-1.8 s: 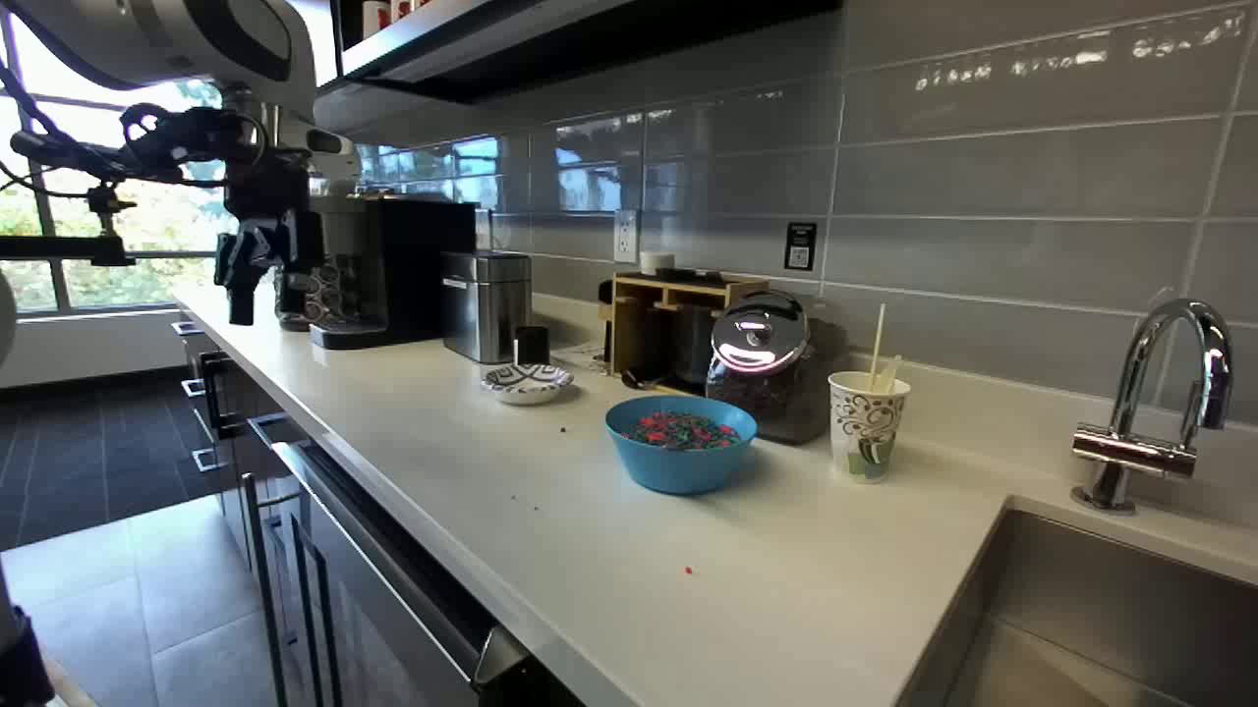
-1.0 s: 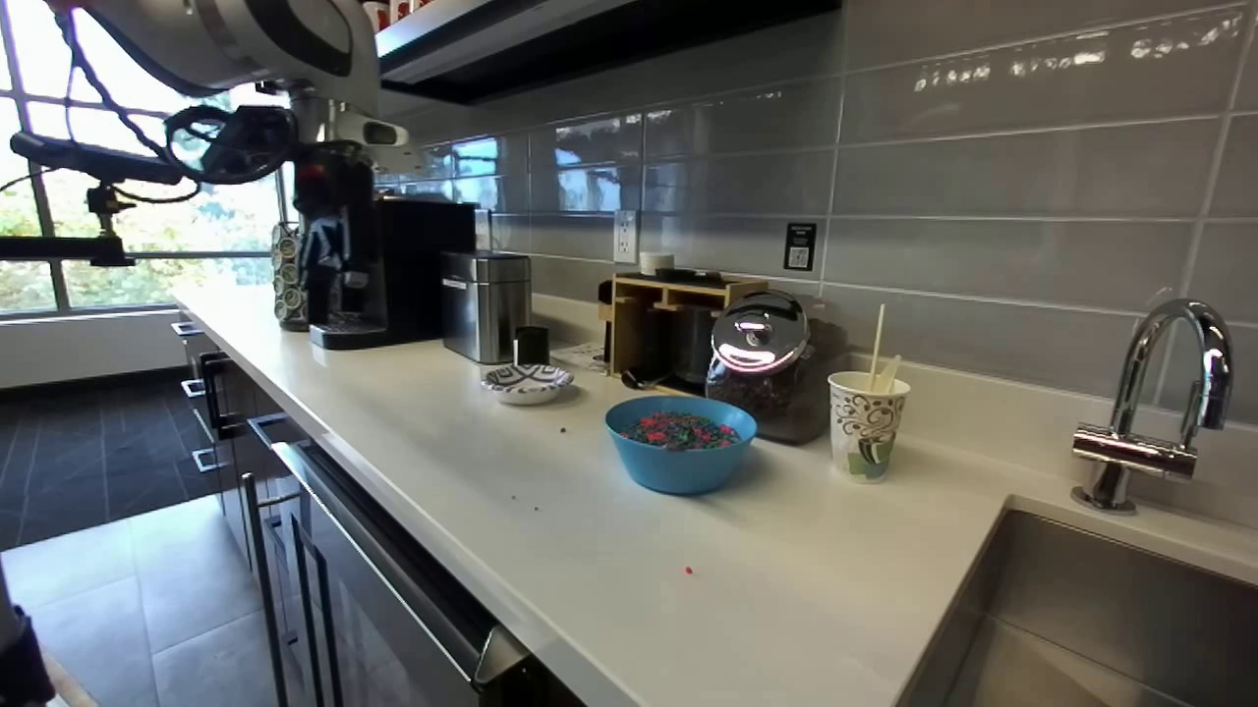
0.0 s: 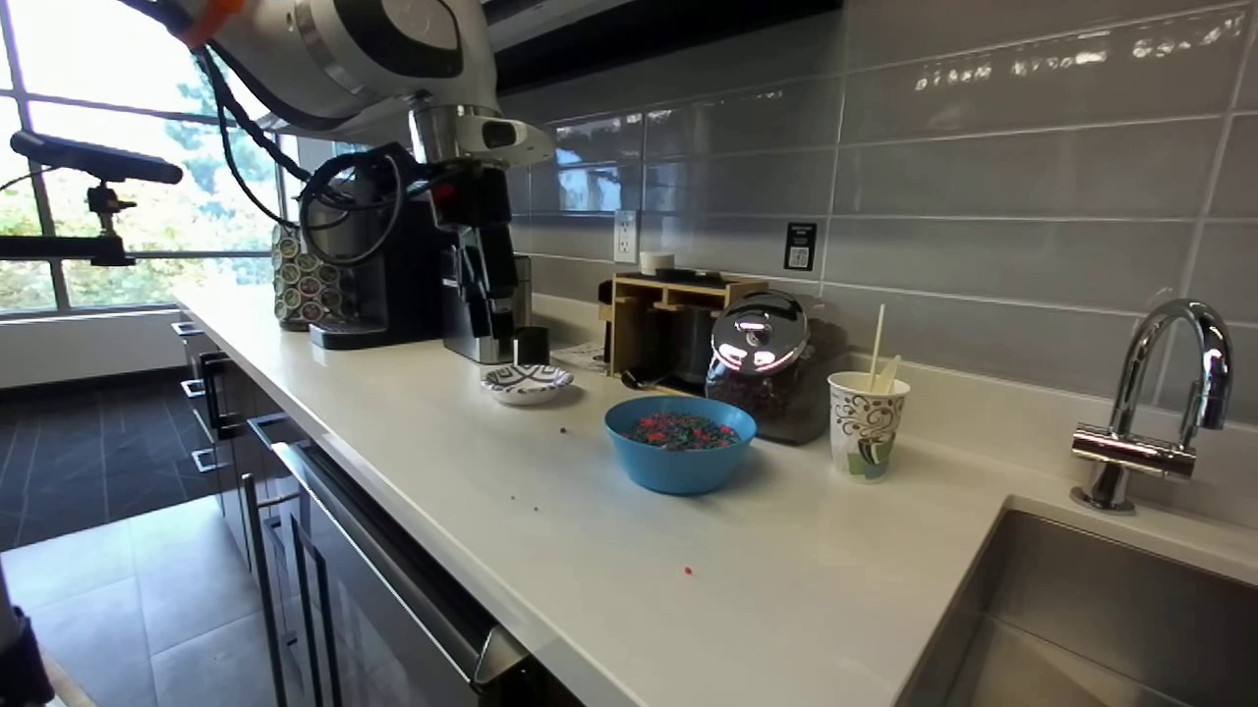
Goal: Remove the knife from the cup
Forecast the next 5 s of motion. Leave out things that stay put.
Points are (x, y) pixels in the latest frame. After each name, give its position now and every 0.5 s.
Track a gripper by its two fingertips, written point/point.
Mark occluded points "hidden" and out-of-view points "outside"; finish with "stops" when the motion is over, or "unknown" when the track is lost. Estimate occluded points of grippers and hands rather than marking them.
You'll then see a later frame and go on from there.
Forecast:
gripper: (509, 337)/(488, 336) (598, 327)/(578, 319) (725, 331)/(700, 316) (821, 337)/(804, 318) (836, 339)/(821, 319) (874, 336)/(857, 316) (898, 346)/(882, 329) (903, 360)/(890, 345) (913, 367)/(902, 353) stops

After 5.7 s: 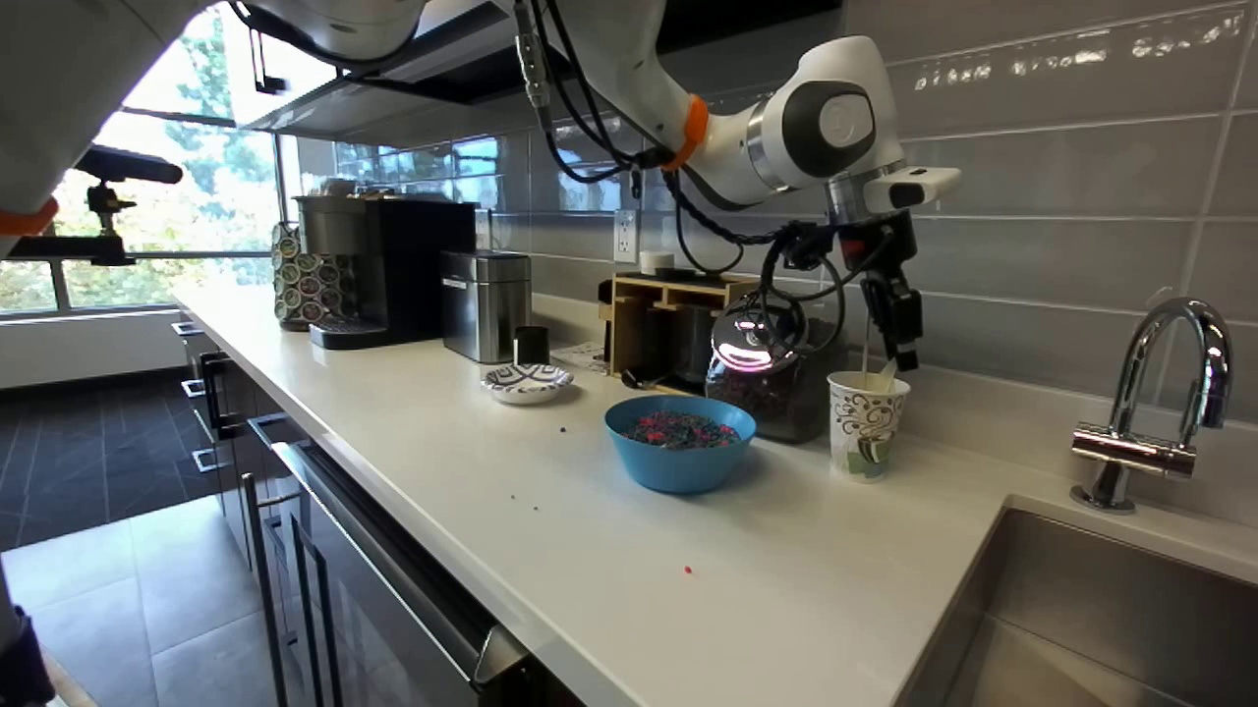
cream plastic knife: (871, 410) (872, 410) (872, 410) (873, 411) (875, 412) (873, 411) (874, 393) (902, 365) (894, 328) (896, 298) (847, 357)
gripper: (910, 367)/(900, 359) (903, 366)/(897, 362) (902, 364)/(898, 361) (901, 366)/(898, 364) (900, 365)/(900, 365) (899, 364)/(899, 364) (896, 346)/(896, 346) (913, 312)/(913, 312) (905, 270)/(905, 270) (903, 233)/(903, 233) (863, 276)/(863, 276)

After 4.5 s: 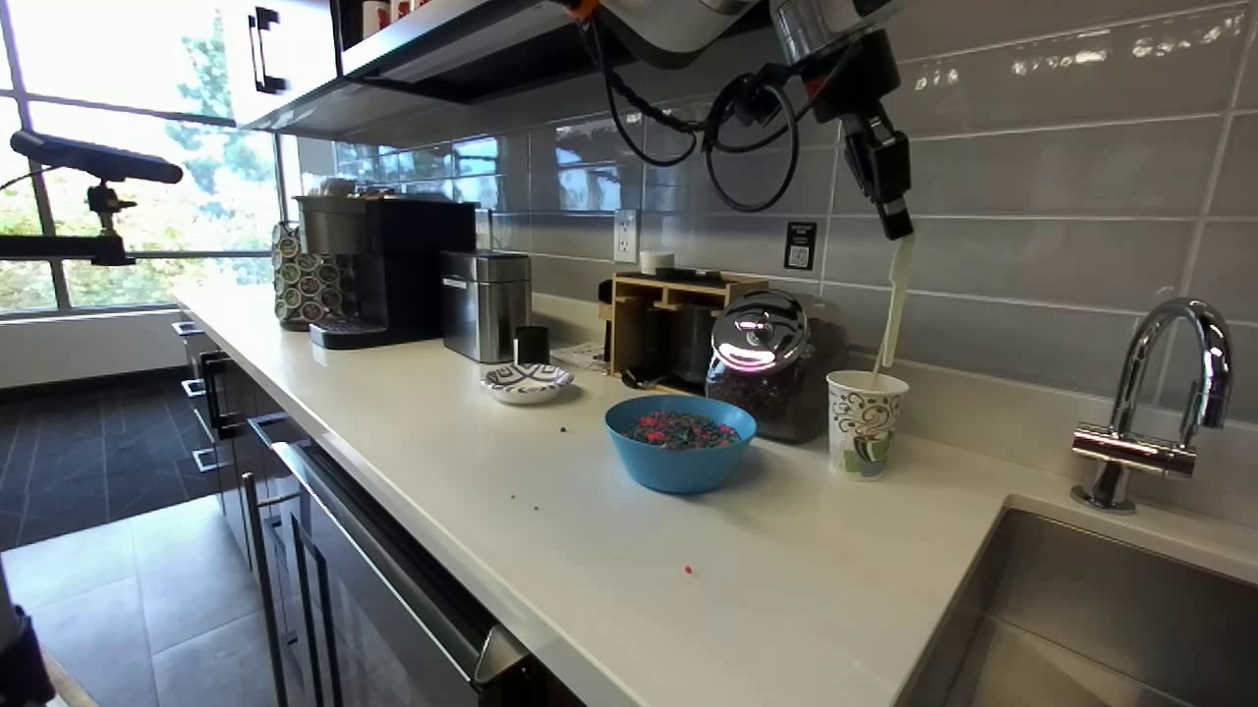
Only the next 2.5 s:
cream plastic knife: (896, 297) (843, 361) (815, 430) (799, 501) (783, 572) (780, 581)
gripper: (903, 234)/(903, 234) (859, 281)/(859, 281) (818, 382)/(818, 382) (810, 458)/(810, 458) (827, 455)/(821, 461) (854, 403)/(852, 403)

